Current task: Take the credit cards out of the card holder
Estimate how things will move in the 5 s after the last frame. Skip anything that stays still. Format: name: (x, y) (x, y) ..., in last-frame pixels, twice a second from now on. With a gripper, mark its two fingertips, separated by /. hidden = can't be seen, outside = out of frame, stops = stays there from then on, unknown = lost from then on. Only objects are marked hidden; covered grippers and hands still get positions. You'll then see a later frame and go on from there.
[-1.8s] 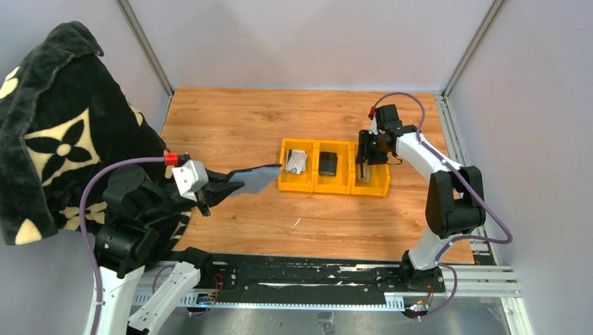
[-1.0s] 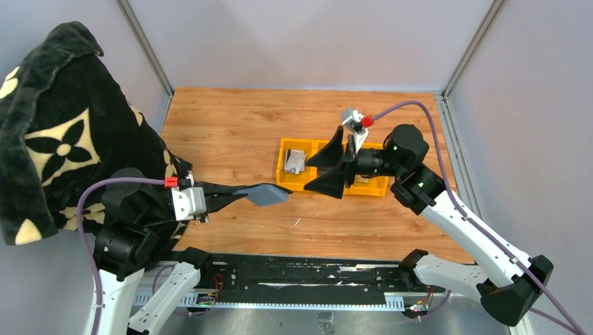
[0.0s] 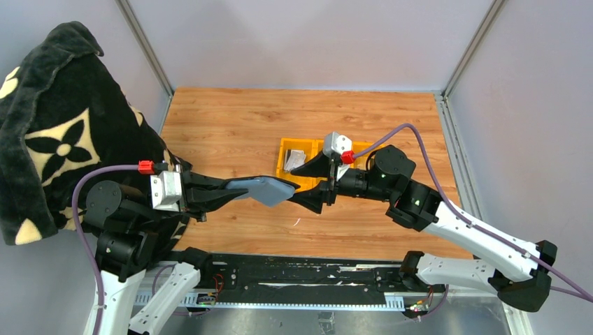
card holder with clear sleeves: (263, 189) (262, 188) (261, 187) (260, 187) (258, 186) (257, 188) (251, 189) (251, 185) (253, 186) (254, 189) (261, 188)
robot's left gripper: (248, 184)/(248, 186) (248, 184)/(248, 186) (248, 184)/(248, 185) (248, 182)/(249, 183) (248, 180)/(248, 182) (247, 180)/(248, 181) (248, 179)/(248, 181) (243, 170)/(250, 203) (241, 163)/(251, 187) (250, 181)/(252, 189) (257, 187)/(257, 192)
robot's right gripper: (285, 197)/(289, 174) (282, 198)/(284, 182) (283, 205)/(284, 189) (285, 198)/(285, 192) (279, 194)/(279, 191) (271, 192)/(276, 172) (251, 187)/(253, 178) (255, 178)/(256, 176) (249, 168)/(250, 167) (257, 190)/(258, 189) (264, 187)/(264, 186)

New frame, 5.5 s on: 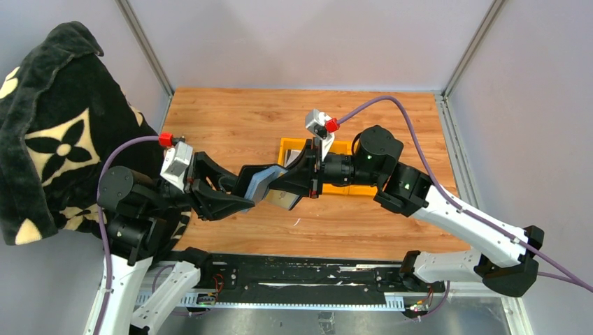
card holder with clear sleeves: (269, 186) (267, 185) (266, 186) (262, 176) (257, 165) (260, 165) stops
black credit card: hidden (259, 186) (256, 187) (252, 178) (248, 168) (252, 167) (258, 168) stops
robot's left gripper: (255, 185)/(255, 199) (251, 175)/(252, 182) (258, 180)/(258, 184) (256, 168)/(257, 171) (247, 158)/(249, 159) (260, 165)/(261, 166) (261, 164)/(262, 165) (261, 161)/(262, 162) (261, 159)/(261, 160) (260, 161)/(261, 162) (262, 167)/(263, 170)
robot's right gripper: (269, 183)/(270, 181) (268, 184)/(268, 183) (267, 190)/(267, 189) (274, 180)/(277, 163) (272, 163)/(276, 154) (267, 173)/(268, 169) (269, 176)/(269, 172) (268, 174)/(269, 171) (266, 172)/(265, 171) (266, 173)/(266, 173) (270, 172)/(270, 172)

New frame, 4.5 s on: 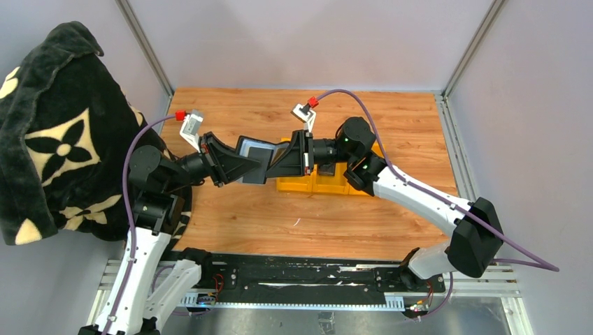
card holder with clear sleeves: (261, 161) (263, 162) (269, 166) (267, 166) (265, 166) (268, 167) (272, 168) (273, 169) (266, 169) stops
black credit card: (257, 165) (258, 165) (263, 170) (263, 169) (261, 168) (264, 170) (270, 171) (271, 172) (264, 172) stops
robot's left gripper: (261, 160)/(261, 162) (262, 166)/(263, 170) (264, 170)/(265, 171) (264, 170)/(265, 171) (263, 168)/(264, 170) (263, 168)/(264, 171) (264, 169)/(264, 172) (264, 170)/(264, 171) (263, 168)/(263, 169) (262, 167)/(262, 177) (263, 172)/(263, 176)
robot's right gripper: (266, 173)/(266, 172) (269, 172)/(269, 172) (276, 178)/(276, 178) (277, 177)/(277, 175) (270, 172)/(270, 171) (270, 173)/(270, 173) (279, 175)/(279, 175) (284, 177)/(284, 177) (283, 173)/(282, 172) (267, 174)/(267, 174) (266, 172)/(266, 172)

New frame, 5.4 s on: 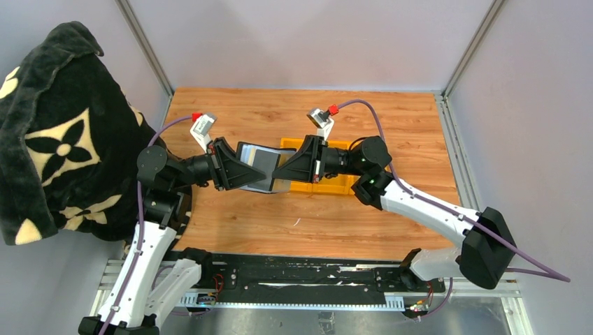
card holder with clear sleeves: (265, 168) (263, 168) (260, 170) (256, 173) (257, 175) (258, 176) (258, 175) (258, 173) (253, 172) (249, 172) (255, 175)
robot's right gripper: (273, 174)/(273, 174) (279, 175)/(279, 174) (271, 171)/(270, 169) (263, 175)/(263, 175) (262, 178)/(262, 178) (267, 182)/(267, 182) (268, 182)/(268, 182) (277, 182)/(277, 182) (268, 177)/(266, 173) (262, 175)/(262, 174) (261, 178)/(261, 178)

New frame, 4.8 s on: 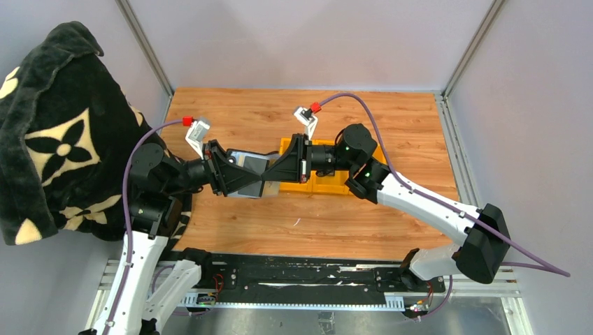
black credit card: (252, 176) (258, 180) (260, 181) (260, 181) (259, 181) (259, 181) (261, 182) (272, 181) (296, 166) (329, 153) (329, 160)
robot's left gripper: (260, 171)/(262, 175) (263, 172)/(263, 174) (263, 172)/(263, 173) (263, 171)/(263, 173) (262, 171)/(262, 173) (262, 170)/(262, 172) (261, 169)/(261, 171) (261, 170)/(261, 171) (250, 160)/(251, 161) (254, 174)/(254, 175) (255, 178)/(255, 179)
robot's right gripper: (261, 176)/(261, 176) (267, 181)/(267, 181) (272, 182)/(272, 182) (274, 184)/(273, 181) (270, 181)/(269, 180) (265, 179)/(265, 179) (270, 181)/(270, 181) (277, 181)/(277, 181) (303, 162)/(303, 162) (334, 149)/(334, 149) (334, 159)/(334, 159)

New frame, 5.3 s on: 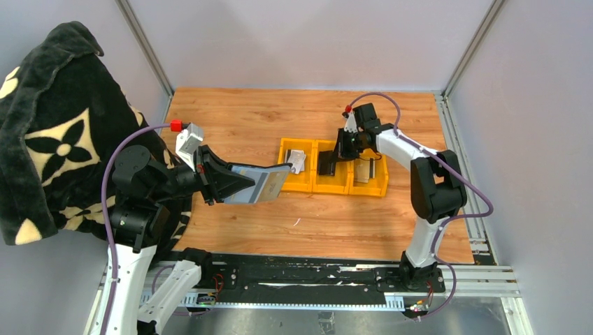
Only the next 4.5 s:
card holder with clear sleeves: (257, 183) (257, 183) (256, 177) (255, 171) (254, 170) (254, 175) (264, 191) (260, 203) (251, 215) (247, 212)
robot's left gripper: (255, 177)/(255, 178) (255, 177)/(255, 179) (254, 171)/(254, 172) (255, 161)/(256, 162) (254, 162)/(254, 163) (250, 153)/(257, 173) (252, 171)/(258, 188) (242, 182)/(247, 215) (242, 185)/(246, 219) (249, 206)/(249, 208)
robot's right gripper: (330, 160)/(330, 160) (328, 152)/(335, 153) (310, 141)/(323, 139) (295, 190)/(293, 174) (281, 182)/(279, 168) (282, 173)/(282, 173) (282, 186)/(282, 186) (286, 187)/(286, 187) (266, 203)/(266, 203) (263, 206)/(261, 200)

